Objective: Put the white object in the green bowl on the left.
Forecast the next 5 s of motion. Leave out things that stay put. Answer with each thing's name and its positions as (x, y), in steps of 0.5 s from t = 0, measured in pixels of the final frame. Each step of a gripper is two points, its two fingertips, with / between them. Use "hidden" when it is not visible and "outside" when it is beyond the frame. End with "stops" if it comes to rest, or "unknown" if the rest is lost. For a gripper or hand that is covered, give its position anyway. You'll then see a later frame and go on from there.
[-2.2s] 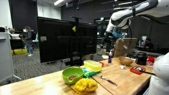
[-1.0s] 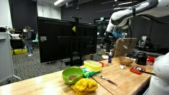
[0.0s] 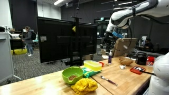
gripper: (106, 49)/(102, 49) (106, 49)/(102, 49) (106, 49)/(102, 49) (109, 52)/(105, 51) (117, 56)/(113, 55) (118, 56)/(114, 56) (124, 60)/(118, 59) (127, 62)/(121, 60) (127, 61)/(121, 60) (127, 61)/(121, 60) (123, 64)/(117, 62)

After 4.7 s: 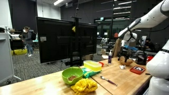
gripper: (125, 62)/(119, 61) (122, 64)/(115, 63) (126, 62)/(119, 62) (126, 62)/(119, 62) (128, 64)/(120, 64) (127, 66)/(120, 66) (128, 68)/(121, 68) (128, 69)/(120, 69) (126, 68)/(119, 68) (125, 68)/(119, 67) (127, 67)/(122, 67)

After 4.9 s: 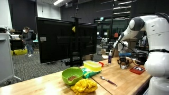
small white plush toy: (124, 67) (125, 63) (125, 59) (124, 56) (122, 53) (121, 53) (119, 54) (117, 55) (114, 57) (112, 59) (109, 61)
gripper: (127, 67)/(121, 67) (129, 64)/(123, 64) (129, 60)/(123, 60) (127, 56)/(121, 56) (125, 54)/(119, 54) (123, 54)/(118, 54) (120, 55)/(117, 55) (117, 56)/(114, 56) (113, 59)/(110, 60) (110, 62)/(107, 63) (110, 62)/(107, 63)

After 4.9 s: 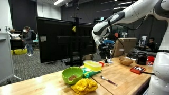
small white plush toy: (109, 61) (109, 61) (109, 61) (101, 61) (92, 60) (80, 63) (72, 67) (69, 70) (70, 71) (72, 71) (72, 71)
gripper: (110, 62)/(107, 63) (110, 62)/(107, 63) (110, 62)/(107, 63) (105, 62)/(101, 63) (93, 61)/(89, 62) (80, 63)/(75, 64) (74, 67)/(68, 69) (72, 71)/(65, 72) (74, 71)/(67, 73) (75, 71)/(69, 73) (76, 71)/(69, 73)

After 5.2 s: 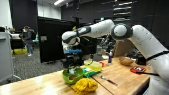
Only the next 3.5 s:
small white plush toy: (72, 71) (72, 77) stops
gripper: (76, 71)/(69, 73) (76, 71)/(69, 73) (81, 66)/(73, 69) (87, 59)/(80, 62) (95, 54)/(89, 57) (104, 50)/(99, 52) (113, 47)/(107, 48) (122, 45)/(117, 46)

